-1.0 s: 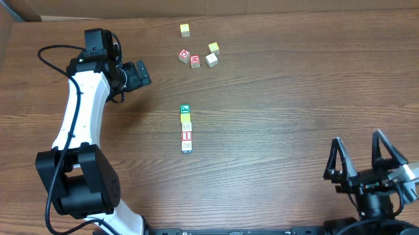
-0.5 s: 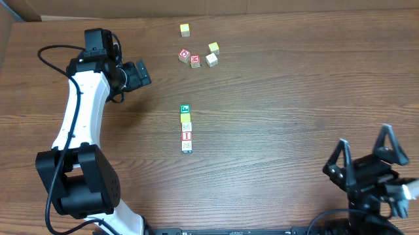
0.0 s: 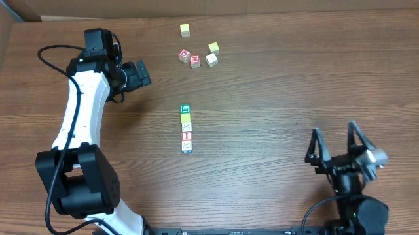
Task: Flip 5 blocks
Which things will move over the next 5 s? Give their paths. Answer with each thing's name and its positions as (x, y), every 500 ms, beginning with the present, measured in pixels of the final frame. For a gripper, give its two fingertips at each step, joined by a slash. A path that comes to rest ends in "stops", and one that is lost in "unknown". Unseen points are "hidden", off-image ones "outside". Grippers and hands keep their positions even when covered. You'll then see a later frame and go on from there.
robot's left gripper: (118, 89)/(146, 77) (118, 89)/(146, 77) (118, 89)/(146, 77) (118, 89)/(146, 77) (118, 89)/(146, 77) (111, 81)/(141, 68) (69, 73)/(110, 59) (81, 101)/(120, 88) (110, 147)/(143, 135) (91, 108)/(133, 113) (97, 129)/(138, 137)
robot's right gripper: (308, 131)/(341, 122) (297, 138)/(330, 128) stops

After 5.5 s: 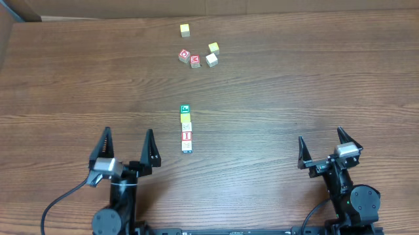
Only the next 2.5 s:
robot's left gripper: (109, 129)/(144, 131) (118, 139)/(151, 137) stops

